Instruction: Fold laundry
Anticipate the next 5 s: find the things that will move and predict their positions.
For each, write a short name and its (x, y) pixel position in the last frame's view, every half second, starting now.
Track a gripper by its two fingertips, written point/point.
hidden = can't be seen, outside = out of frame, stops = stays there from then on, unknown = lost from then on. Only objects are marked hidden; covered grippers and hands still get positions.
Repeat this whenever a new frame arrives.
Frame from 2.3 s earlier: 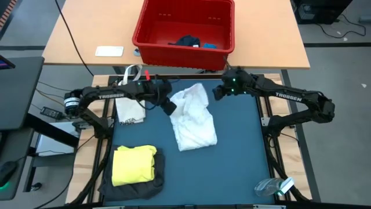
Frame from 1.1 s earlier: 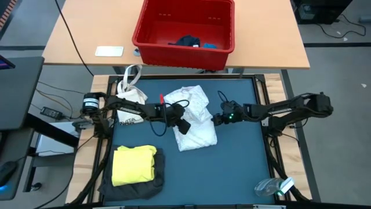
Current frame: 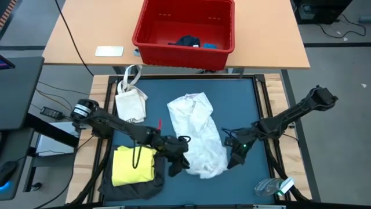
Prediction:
white lace garment: (197, 136) (200, 139) (201, 141) (200, 142) (199, 142) (197, 143) (200, 157) (202, 159) (198, 143) (196, 130) (194, 128)
robot's left gripper: (189, 165)/(190, 168) (191, 157)/(191, 160) (188, 122)/(191, 125) (187, 125)/(190, 127) (188, 150)/(189, 154) (197, 165)/(198, 168) (198, 192)/(197, 196) (194, 148)/(196, 151) (188, 120)/(190, 122) (179, 116)/(182, 118) (165, 107)/(168, 109)
robot's right gripper: (228, 169)/(228, 168) (223, 160)/(225, 158) (220, 153)/(223, 151) (224, 186)/(226, 183) (212, 184)/(213, 182) (216, 189)/(218, 187) (218, 180)/(220, 178) (224, 165)/(226, 164) (221, 171)/(223, 169) (242, 136)/(243, 135) (226, 150)/(230, 146)

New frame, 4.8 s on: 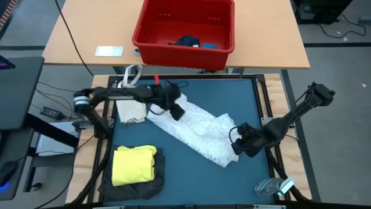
white lace garment: (195, 129) (194, 128) (195, 131) (199, 134) (205, 135) stops
robot's left gripper: (177, 108)/(180, 110) (153, 120)/(156, 122) (166, 137)/(168, 139) (170, 120)/(172, 123) (159, 122)/(161, 125) (174, 99)/(176, 102) (170, 105)/(174, 108) (171, 96)/(171, 97) (166, 98)/(166, 99) (158, 106)/(159, 107) (160, 101)/(162, 104)
robot's right gripper: (234, 145)/(237, 142) (234, 158)/(238, 155) (232, 145)/(236, 143) (231, 156)/(235, 152) (247, 154)/(251, 150) (211, 129)/(214, 127) (200, 125)/(204, 124) (194, 127)/(197, 127) (193, 127)/(196, 126) (195, 120)/(195, 120) (200, 102)/(200, 102)

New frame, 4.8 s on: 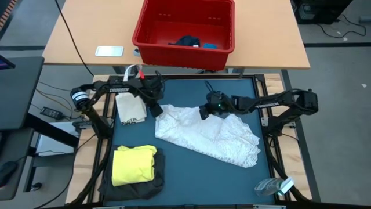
robot's left gripper: (157, 109)/(158, 111) (169, 91)/(172, 95) (179, 100)/(179, 105) (180, 102)/(180, 103) (174, 95)/(174, 95) (163, 119)/(163, 119) (155, 119)/(155, 119) (168, 116)/(168, 117) (167, 122)/(167, 123) (174, 120)/(174, 121) (170, 127)/(171, 127)
robot's right gripper: (200, 107)/(200, 107) (197, 105)/(197, 105) (197, 106)/(197, 106) (196, 107)/(197, 107) (200, 106)/(200, 106) (190, 123)/(190, 123) (192, 144)/(193, 141) (206, 128)/(209, 125) (231, 139)/(234, 136) (231, 127)/(235, 125) (228, 119)/(231, 114)

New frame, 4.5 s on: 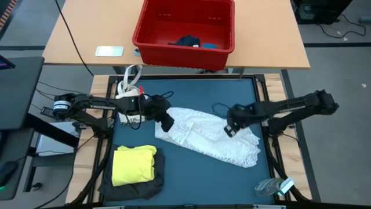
white lace garment: (207, 135) (208, 135) (209, 134) (207, 133) (201, 132) (199, 134) (198, 137) (196, 139) (196, 139) (196, 139) (200, 142)
robot's left gripper: (174, 120)/(174, 121) (170, 127)/(171, 127) (172, 131)/(172, 131) (171, 112)/(171, 112) (174, 102)/(175, 103) (182, 119)/(183, 121) (197, 148)/(198, 149) (191, 178)/(191, 179) (195, 180)/(194, 186) (199, 179)/(197, 188) (204, 191)/(204, 191)
robot's right gripper: (231, 127)/(235, 125) (228, 119)/(231, 114) (240, 119)/(240, 119) (239, 156)/(239, 156) (223, 160)/(226, 158) (234, 150)/(238, 147) (231, 162)/(232, 159) (230, 189)/(229, 186) (234, 184)/(229, 177) (228, 182)/(222, 173) (231, 186)/(230, 185)

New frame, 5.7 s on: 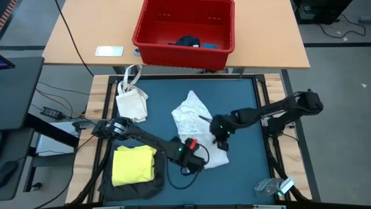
white lace garment: (201, 132) (200, 132) (199, 132) (203, 138) (208, 144) (209, 135) (205, 120) (196, 116) (193, 108) (194, 103) (193, 104)
robot's left gripper: (188, 152)/(189, 153) (183, 148)/(187, 154) (195, 171)/(196, 180) (191, 165)/(193, 171) (198, 185)/(198, 186) (193, 133)/(193, 133) (184, 111)/(184, 111) (184, 101)/(184, 102) (186, 86)/(186, 86) (177, 90)/(178, 90) (179, 84)/(180, 85)
robot's right gripper: (214, 143)/(214, 141) (218, 141)/(217, 134) (227, 165)/(222, 157) (221, 163)/(219, 156) (231, 181)/(230, 180) (217, 133)/(217, 133) (210, 105)/(211, 103) (209, 97)/(214, 95) (203, 110)/(206, 107) (202, 105)/(206, 104) (204, 101)/(207, 100)

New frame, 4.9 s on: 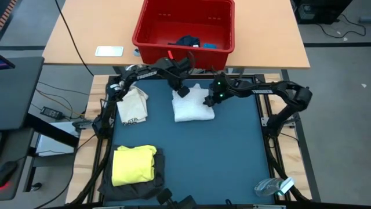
white lace garment: (193, 104) (193, 104) (193, 104) (193, 105) (192, 110) (187, 120) (160, 139) (129, 157) (130, 164) (128, 165) (129, 161)
robot's left gripper: (177, 89)/(177, 89) (173, 79)/(178, 82) (169, 103)/(177, 106) (171, 107)/(179, 106) (185, 109)/(186, 110) (184, 117)/(185, 117) (148, 140)/(148, 140) (119, 154)/(120, 155) (115, 164)/(116, 167) (103, 159)/(107, 166) (121, 162)/(125, 167)
robot's right gripper: (203, 104)/(207, 102) (209, 102)/(213, 101) (208, 103)/(215, 100) (200, 106)/(209, 105) (198, 113)/(203, 112) (195, 124)/(195, 124) (169, 138)/(170, 138) (141, 157)/(142, 157) (143, 166)/(145, 165) (142, 170)/(146, 169) (151, 152)/(156, 148)

